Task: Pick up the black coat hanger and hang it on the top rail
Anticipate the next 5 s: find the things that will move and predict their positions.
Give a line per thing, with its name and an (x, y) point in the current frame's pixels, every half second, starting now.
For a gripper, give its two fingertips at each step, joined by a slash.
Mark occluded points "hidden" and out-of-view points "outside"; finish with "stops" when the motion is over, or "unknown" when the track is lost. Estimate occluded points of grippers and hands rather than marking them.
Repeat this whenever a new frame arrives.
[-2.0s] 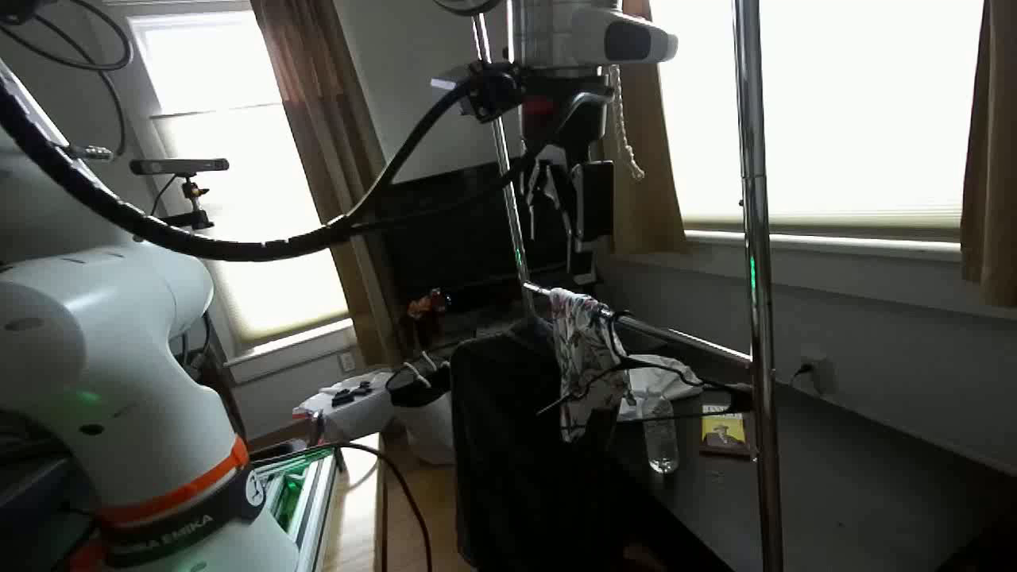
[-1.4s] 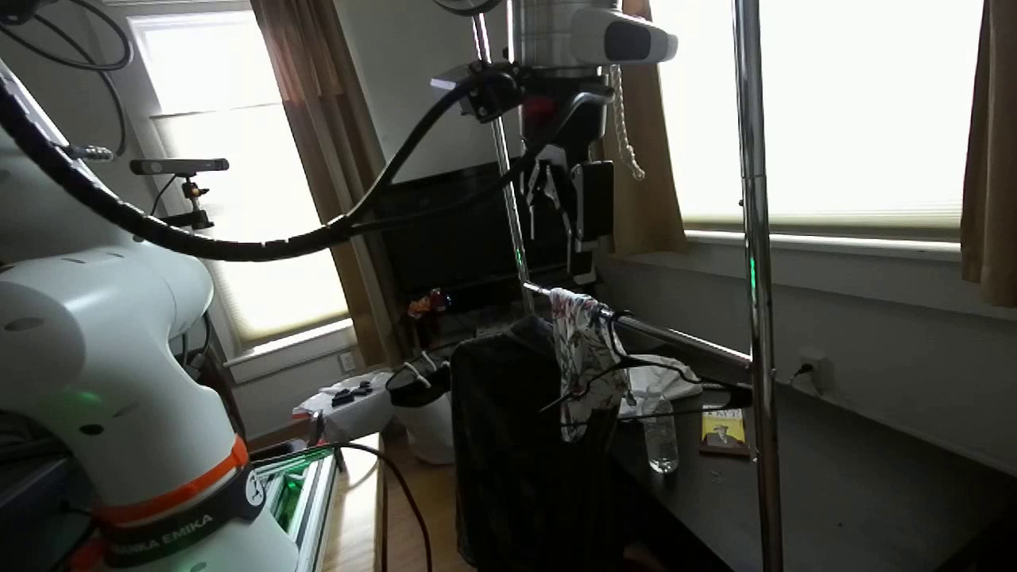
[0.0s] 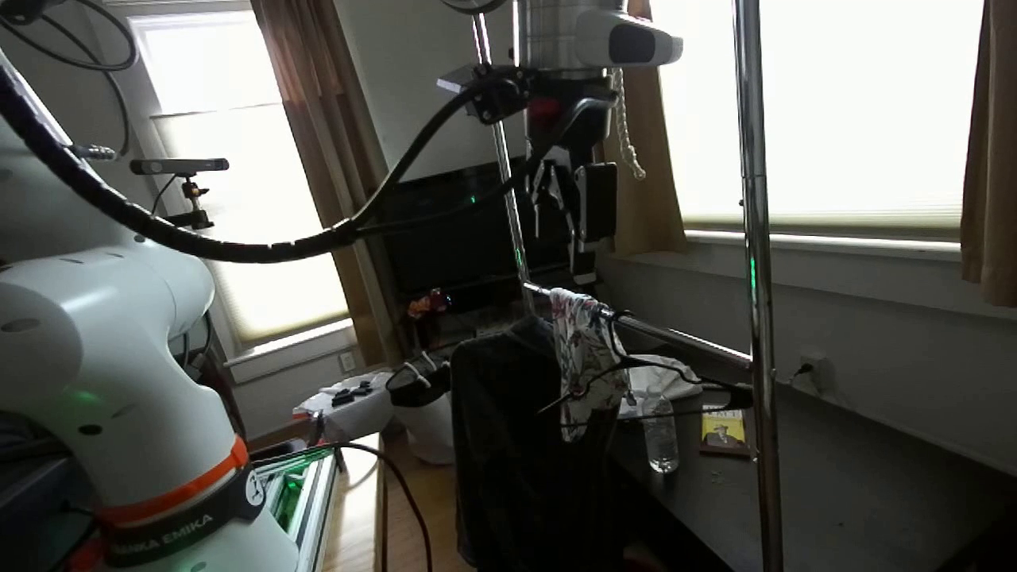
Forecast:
gripper: (585, 274)/(549, 242) (624, 281)/(593, 246) (585, 294)/(556, 262) (580, 288)/(555, 259) (514, 290)/(505, 270) (507, 314)/(497, 294) (517, 317)/(506, 304) (478, 346)/(486, 332) (473, 360)/(485, 344) (507, 352)/(516, 328) (564, 386)/(564, 359)

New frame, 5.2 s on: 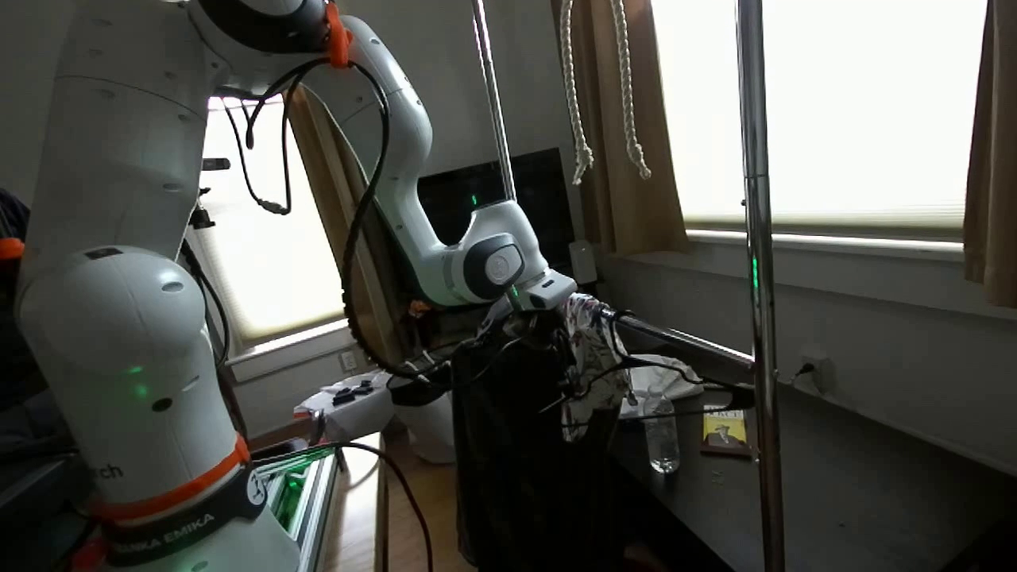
black coat hanger: (639, 386) (639, 386) (639, 386) (639, 386) (639, 386) (639, 386) (639, 386) (639, 386) (651, 381) (664, 375) (674, 370)
gripper: (568, 393)/(569, 367) (572, 399)/(572, 373) (546, 410)/(549, 385) (544, 405)/(546, 380) (547, 401)/(549, 376) (549, 399)/(550, 374) (564, 404)/(562, 382) (565, 413)/(564, 402) (574, 411)/(573, 409) (578, 387)/(578, 385) (588, 390)/(588, 388)

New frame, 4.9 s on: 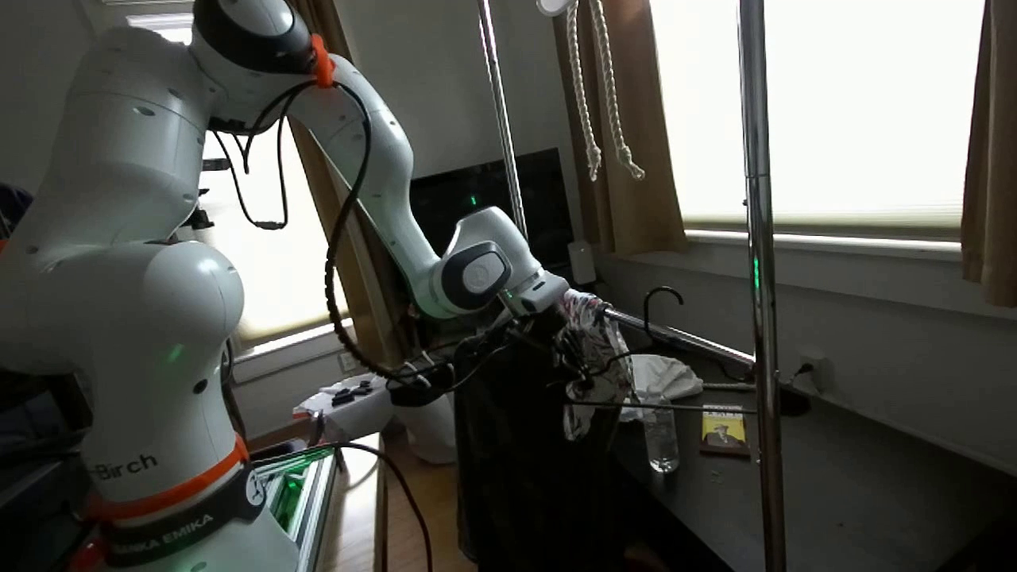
black coat hanger: (675, 370) (665, 370) (655, 369) (643, 366) (627, 361) (607, 362) (593, 344) (578, 325) (573, 272) (584, 166) (552, 121)
gripper: (587, 389)/(587, 387) (575, 399)/(575, 398) (568, 399)/(567, 397) (565, 397)/(563, 396) (561, 384)/(559, 383) (573, 390)/(570, 390) (577, 342)/(574, 343) (570, 310)/(566, 311) (573, 304)/(569, 305) (560, 214)/(556, 215) (500, 168)/(496, 168)

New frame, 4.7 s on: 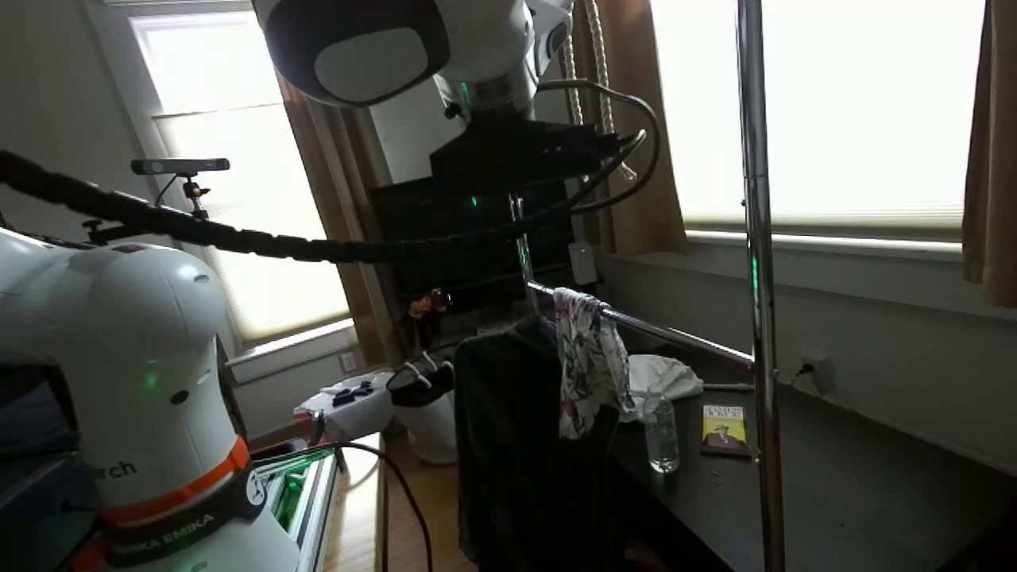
black coat hanger: (569, 137) (537, 107) (517, 86) (514, 80) (516, 79) (531, 64) (541, 39) (544, 16) (539, 5) (528, 2) (529, 3)
gripper: (519, 195)/(515, 196) (510, 146)/(506, 146) (489, 134)/(487, 135) (494, 108)/(492, 110) (494, 107)/(492, 108) (497, 99)/(495, 100) (516, 44)/(514, 46) (512, 27)/(511, 29) (500, 11)/(498, 13) outside (492, 0)/(491, 2)

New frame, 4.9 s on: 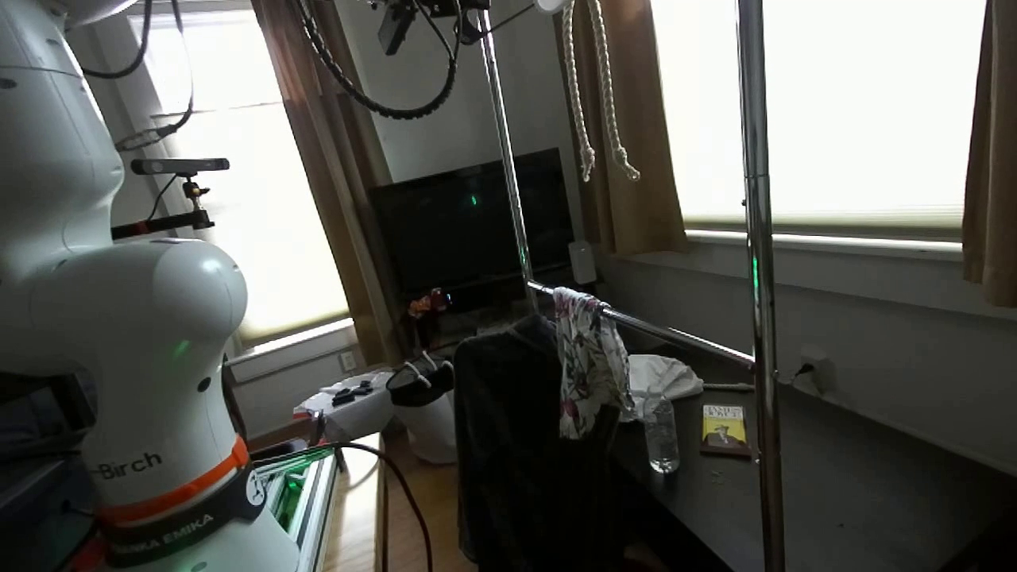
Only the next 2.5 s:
gripper: outside/(490, 1) outside outside/(514, 6) outside outside outside

